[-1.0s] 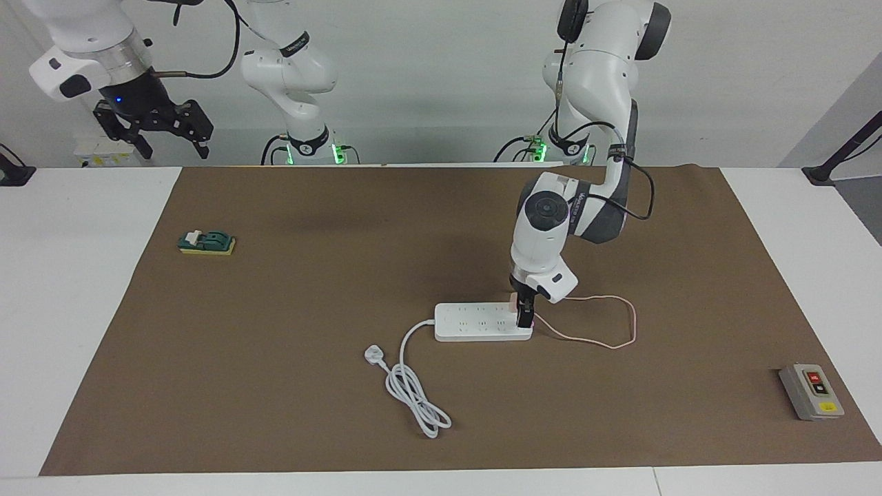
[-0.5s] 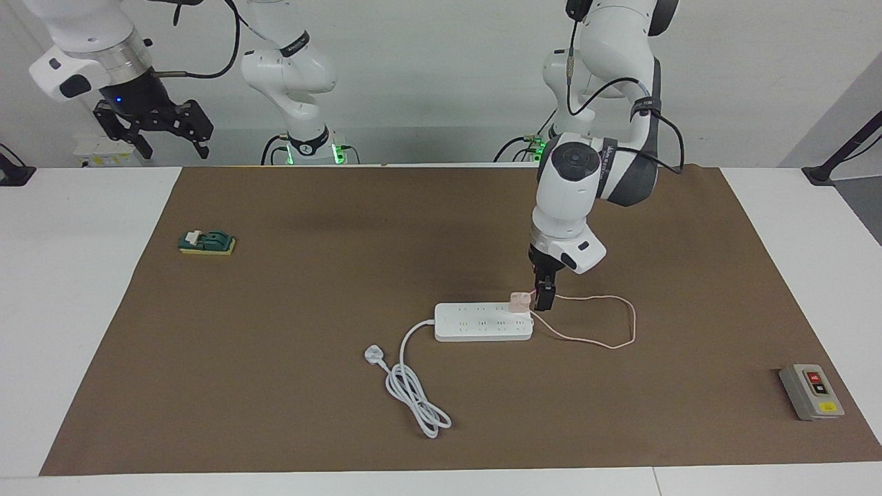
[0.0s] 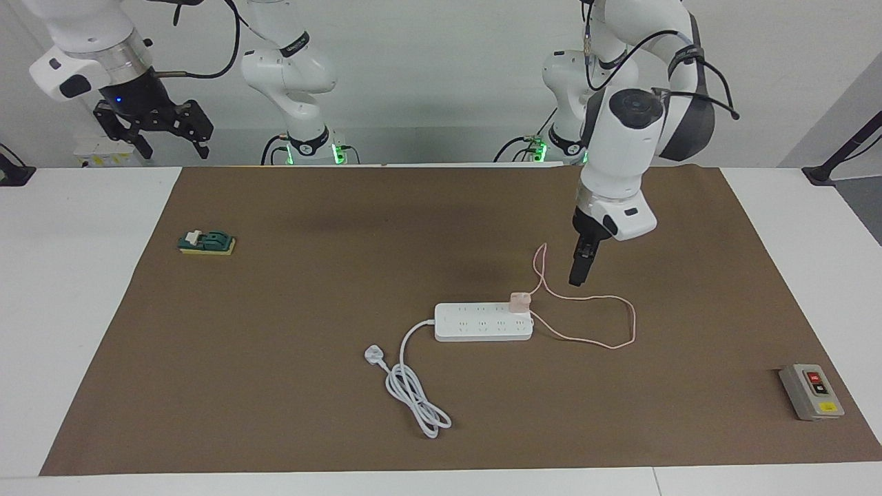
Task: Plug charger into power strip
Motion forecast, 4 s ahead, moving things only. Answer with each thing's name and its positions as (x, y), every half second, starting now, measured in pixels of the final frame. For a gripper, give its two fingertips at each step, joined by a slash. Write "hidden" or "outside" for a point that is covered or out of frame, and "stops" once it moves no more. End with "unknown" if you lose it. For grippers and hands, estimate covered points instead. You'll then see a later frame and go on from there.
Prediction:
robot's left gripper: (578, 281)/(587, 249) (632, 241)/(657, 217) (690, 218)/(730, 207) (687, 204)/(731, 197) (668, 190)/(712, 184) (655, 184)/(699, 181) stops

